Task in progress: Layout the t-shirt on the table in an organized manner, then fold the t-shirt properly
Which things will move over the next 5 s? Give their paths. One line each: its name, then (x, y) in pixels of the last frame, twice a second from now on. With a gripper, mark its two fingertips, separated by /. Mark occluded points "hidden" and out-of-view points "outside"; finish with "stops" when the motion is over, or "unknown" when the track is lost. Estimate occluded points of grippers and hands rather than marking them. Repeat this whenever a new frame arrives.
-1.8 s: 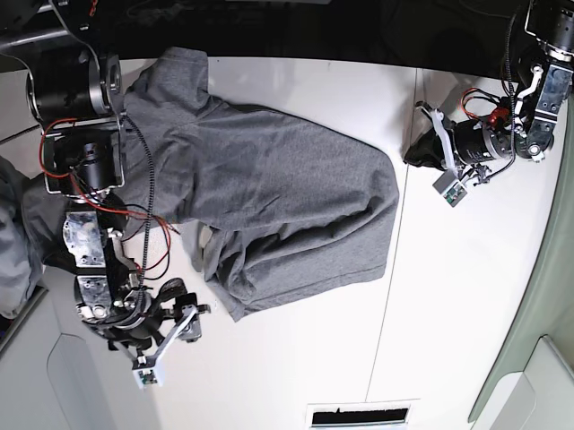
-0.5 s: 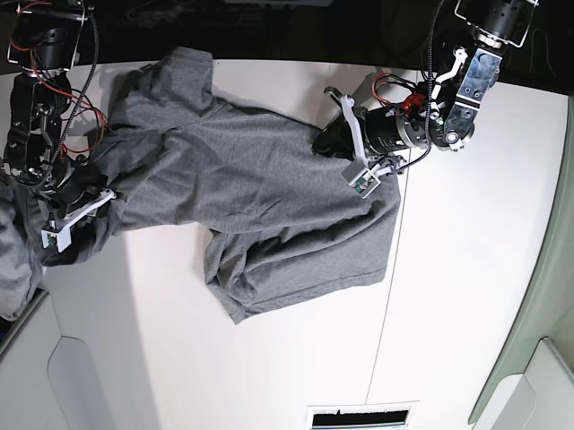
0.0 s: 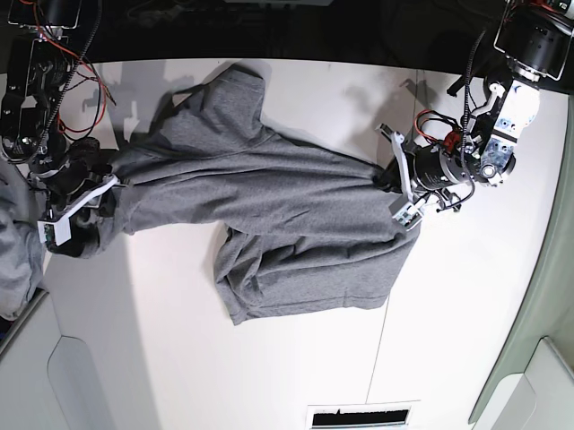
grey t-shirt: (256, 204) (269, 198) (275, 193) (281, 189) (282, 189) (282, 189) (282, 189) (286, 188) (286, 192) (271, 189) (260, 186)
robot's left gripper: (372, 182)/(371, 181) (406, 187)/(405, 185) (433, 195)/(432, 194) (361, 205)/(353, 191) (262, 210)/(244, 191) (183, 162)/(168, 139) (197, 168)/(193, 162) (202, 167)/(201, 166) (196, 138)/(195, 137) (172, 51)/(172, 50) (165, 78)/(163, 66)
robot's right gripper: (108, 220)/(97, 218) (165, 203)/(163, 203) (230, 167)/(205, 174) (92, 244)/(69, 239) (84, 225)/(66, 216) (96, 222)/(78, 213) (95, 222)/(77, 213) (116, 218)/(103, 215) (113, 253)/(111, 253) (81, 350)/(70, 348) (115, 306)/(93, 301)

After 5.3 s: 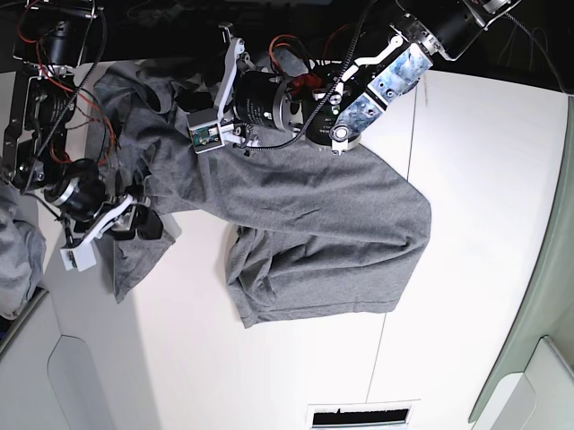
grey t-shirt: (260, 186) (257, 184) (258, 184) (263, 183) (262, 178) (265, 177) (275, 177) (304, 181) (309, 182) (301, 177) (291, 172)
robot's left gripper: (172, 95)/(166, 65) (235, 199)/(219, 168) (332, 270)/(331, 269) (397, 254)/(396, 253) (402, 238)/(401, 238) (404, 289)/(402, 289) (320, 266)/(318, 266) (409, 259)/(408, 258) (403, 262)/(401, 261) (382, 282)/(373, 278) (353, 237)/(344, 230)
robot's right gripper: (155, 246)/(131, 245) (133, 198)/(132, 198) (136, 182)/(135, 182) (120, 148)/(120, 148) (79, 161)/(79, 161) (105, 195)/(105, 195) (139, 224)/(139, 224) (84, 217)/(84, 217) (91, 231)/(90, 231) (126, 226)/(126, 226) (89, 164)/(89, 164)

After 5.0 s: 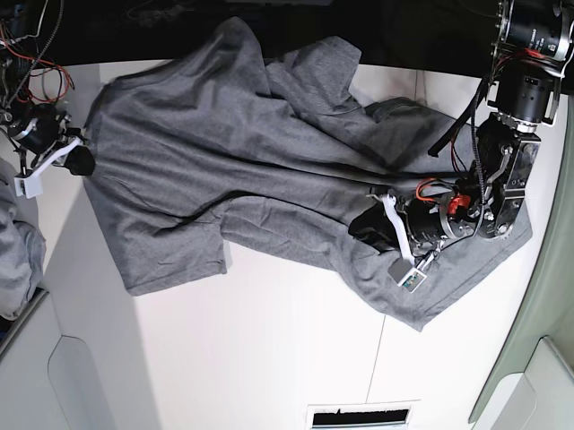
grey t-shirt: (291, 172) (282, 164) (280, 162) (280, 162) (278, 163) (271, 171) (265, 179) (266, 180) (272, 182) stops
robot's left gripper: (353, 237)/(344, 230) (337, 193)/(328, 186) (339, 179)/(330, 171) (330, 153)/(321, 146) (331, 148)/(323, 141) (334, 141)/(326, 134) (351, 145)/(343, 138) (354, 144)/(346, 136) stops
robot's right gripper: (89, 164)/(89, 164) (80, 199)/(80, 199) (260, 228)/(247, 239) (318, 211)/(302, 232) (285, 228)/(269, 249) (235, 267)/(219, 286) (181, 347)/(159, 358) (222, 356)/(198, 365) (326, 314)/(300, 332) (308, 292)/(283, 310) (229, 288)/(229, 288)

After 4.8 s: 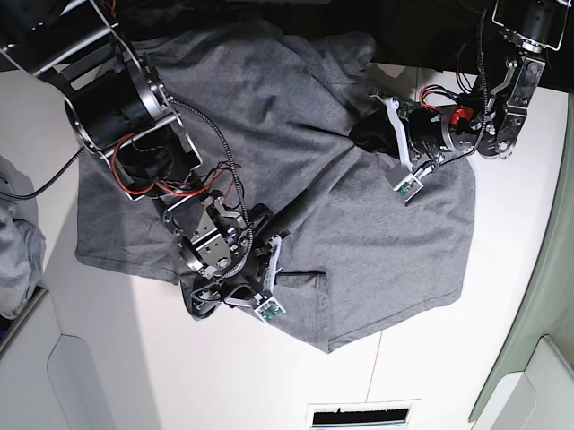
grey t-shirt: (273, 184) (269, 177) (276, 167) (276, 165) (276, 165) (271, 171) (265, 175) (260, 175) (271, 176) (274, 174) (271, 178)
robot's left gripper: (352, 141)/(345, 133) (358, 164)/(350, 155) (353, 178)/(345, 169) (321, 161)/(312, 153) (321, 155)/(313, 146) (326, 151)/(318, 143) (326, 160)/(318, 151) (334, 256)/(333, 256) (348, 272)/(348, 272) (400, 275)/(400, 275) (405, 273)/(404, 273)
robot's right gripper: (272, 295)/(258, 304) (218, 243)/(218, 243) (253, 237)/(240, 245) (300, 256)/(277, 268) (281, 271)/(280, 271) (229, 335)/(228, 335) (172, 324)/(145, 329) (164, 268)/(164, 268) (159, 177)/(159, 177) (127, 194)/(127, 194) (115, 257)/(115, 257)

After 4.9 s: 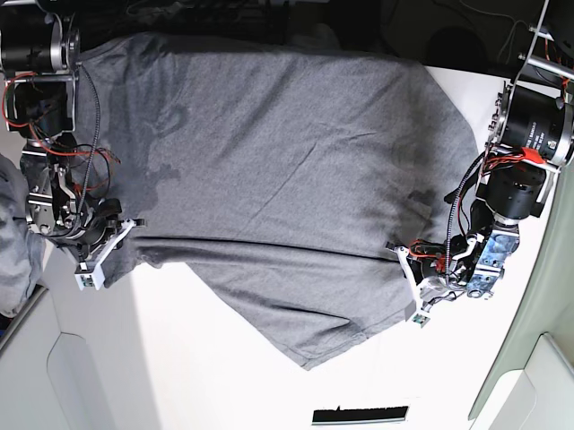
grey t-shirt: (271, 177) (269, 182) (267, 186) (260, 188) (254, 190) (251, 191) (248, 193) (246, 194) (221, 197) (205, 196) (204, 195)
robot's left gripper: (402, 271)/(401, 271) (395, 296)/(394, 296) (421, 231)/(420, 230) (396, 210)/(396, 209) (406, 255)/(406, 255) (483, 256)/(474, 255) (483, 180)/(470, 183) (441, 193)/(440, 193) (349, 204)/(348, 202) (251, 186)/(236, 158) (329, 239)/(308, 217)
robot's right gripper: (119, 249)/(119, 249) (132, 271)/(132, 271) (161, 141)/(161, 141) (143, 146)/(143, 146) (110, 233)/(110, 233) (129, 249)/(128, 249) (143, 192)/(143, 192) (143, 192)/(143, 192) (145, 192)/(145, 193) stops

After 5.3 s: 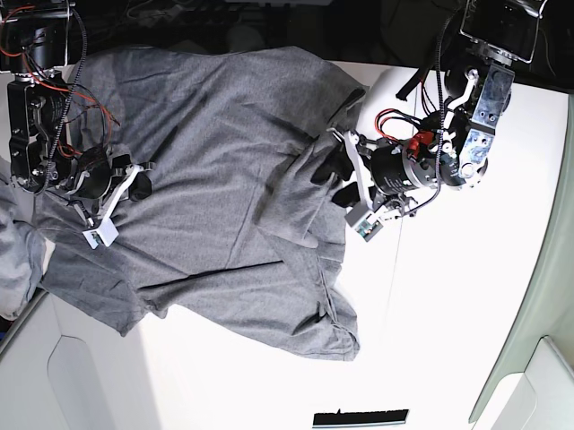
grey t-shirt: (205, 195) (205, 195) (205, 195) (205, 195) (205, 195) (205, 195) (205, 195) (220, 192) (246, 188) (248, 186) (243, 185)
robot's left gripper: (326, 202)/(304, 181) (355, 221)/(332, 204) (325, 198)/(305, 182) (315, 202)/(301, 188) (347, 207)/(328, 192) (339, 206)/(319, 190) (312, 185)/(305, 177) (342, 221)/(340, 219) (382, 228)/(381, 226) (393, 230)/(392, 228) (415, 239)/(413, 237)
robot's right gripper: (150, 197)/(149, 197) (150, 195)/(150, 195) (150, 194)/(150, 194) (151, 194)/(150, 194) (151, 194)/(150, 194) (151, 194)/(150, 194) (151, 194)/(150, 194) (150, 193)/(150, 193) (160, 190)/(160, 190) (187, 160)/(187, 160) (157, 159)/(157, 159)

